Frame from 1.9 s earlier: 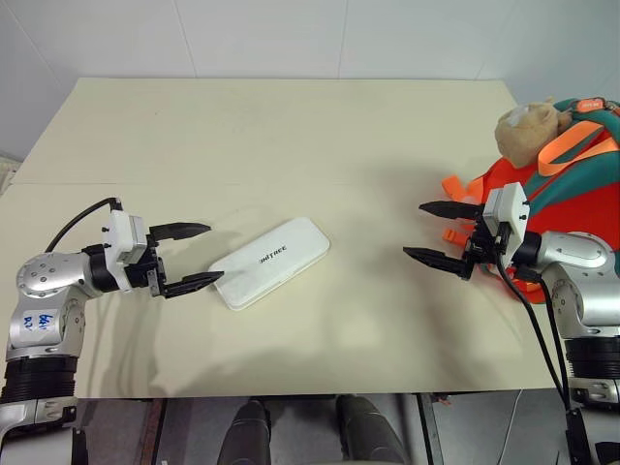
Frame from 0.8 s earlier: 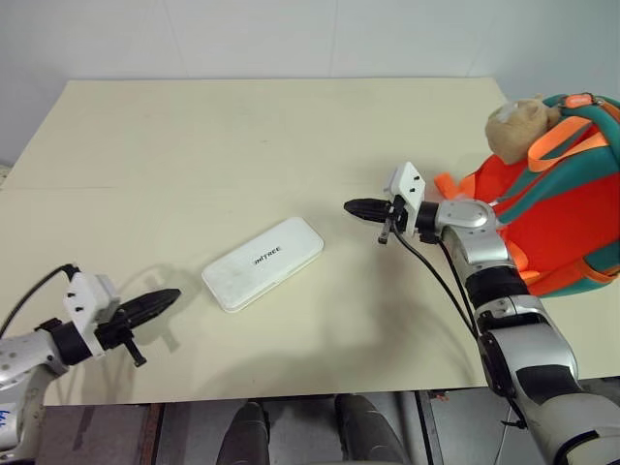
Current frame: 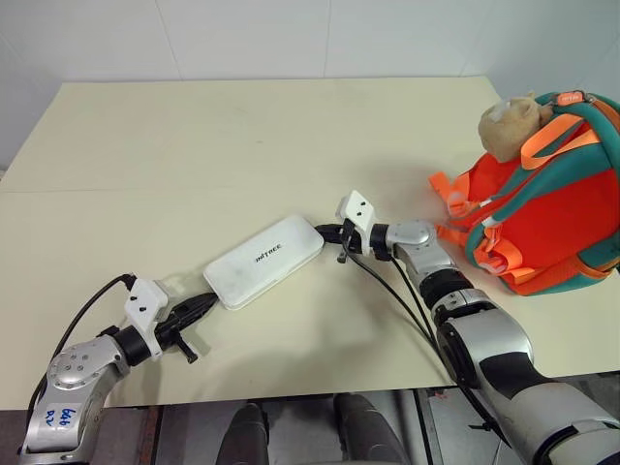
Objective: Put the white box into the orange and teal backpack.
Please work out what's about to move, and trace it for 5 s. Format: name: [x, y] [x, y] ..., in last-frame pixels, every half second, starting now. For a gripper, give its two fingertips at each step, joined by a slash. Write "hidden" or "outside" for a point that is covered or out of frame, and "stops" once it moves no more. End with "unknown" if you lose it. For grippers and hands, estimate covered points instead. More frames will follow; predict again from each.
white box: [263, 262] [282, 268] [296, 278] [307, 285] [306, 288] [306, 291] [305, 293] [307, 291] [299, 284] [300, 286] [306, 290]
orange and teal backpack: [550, 197] [558, 201] [563, 204] [568, 206] stops
tan plush zipper charm: [511, 128] [520, 132] [526, 134] [531, 136] [532, 136] stops
left gripper: [214, 294]/[218, 297] [223, 291]/[227, 294] [234, 294]/[237, 297] [239, 295]/[242, 301] [228, 290]/[234, 303] [216, 285]/[226, 305] [218, 285]/[229, 304] [243, 289]/[254, 304] [257, 287]/[271, 299] [259, 289]/[272, 296] [259, 294]/[269, 296]
right gripper: [315, 229]/[314, 232] [342, 253]/[341, 256] [358, 272]/[357, 275] [372, 285]/[370, 290] [379, 282]/[373, 294] [385, 279]/[376, 299] [386, 275]/[372, 296] [377, 289]/[361, 307] [363, 291]/[344, 312] [363, 293]/[347, 318] [370, 294]/[355, 324]

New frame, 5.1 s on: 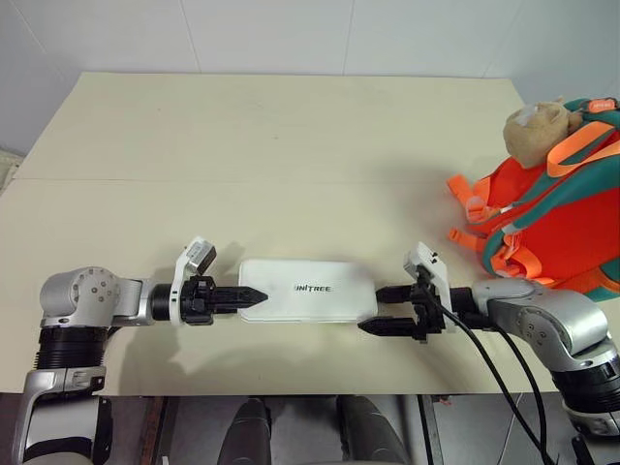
white box: [307, 291] [304, 267] [296, 266] [290, 262] [282, 257] [229, 207] [212, 178] [205, 152] [224, 170] [228, 170] [232, 167]
orange and teal backpack: [572, 203] [572, 203] [573, 204] [562, 198] [548, 190] [411, 174] [392, 223] [389, 236] stops
tan plush zipper charm: [536, 134] [536, 134] [540, 133] [526, 127] [507, 120] [338, 138] [334, 203] [329, 221] [325, 223] stops
left gripper: [259, 295]/[268, 296] [259, 281]/[267, 279] [254, 279]/[262, 278] [249, 276]/[257, 275] [243, 275]/[250, 273] [191, 238]/[198, 233] [173, 225]/[179, 218] [168, 212]/[175, 209] [189, 226]/[199, 232] [192, 228]/[203, 236] [195, 227]/[205, 235]
right gripper: [371, 294]/[356, 325] [418, 250]/[389, 273] [518, 231]/[500, 237] [501, 205]/[482, 209] [468, 185]/[452, 186] [349, 224]/[338, 224] [374, 285]/[374, 292] [371, 300]/[372, 308] [365, 300]/[365, 307] [362, 299]/[361, 307] [359, 298]/[359, 306]

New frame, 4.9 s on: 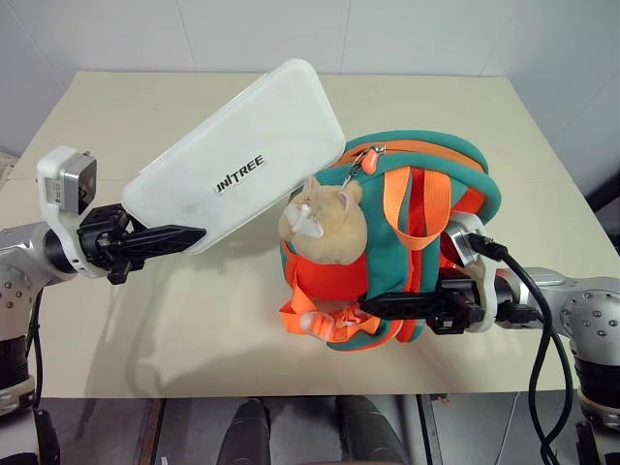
white box: [234, 160] [224, 194] [246, 202] [281, 191] [335, 177] [360, 196] hidden hidden hidden hidden hidden
tan plush zipper charm: [324, 223] [323, 222] [320, 219] [317, 215] [316, 209] [312, 214] [306, 213] [317, 223] [311, 222] [290, 237] [267, 257]
left gripper: [196, 225]/[206, 232] [192, 234]/[201, 249] [214, 221]/[219, 240] [250, 195]/[248, 215] [313, 176]/[306, 197] [335, 187]/[326, 207] [315, 171]/[302, 216] [302, 172]/[282, 227] [310, 180]/[290, 247] [291, 206]/[280, 257] [265, 237]/[263, 264]
right gripper: [359, 298]/[359, 306] [355, 298]/[356, 306] [353, 298]/[354, 306] [350, 298]/[351, 305] [344, 299]/[344, 307] [338, 302]/[339, 310] [336, 302]/[337, 310] [335, 301]/[336, 309] [334, 301]/[335, 309] [332, 301]/[333, 309] [329, 300]/[330, 308]

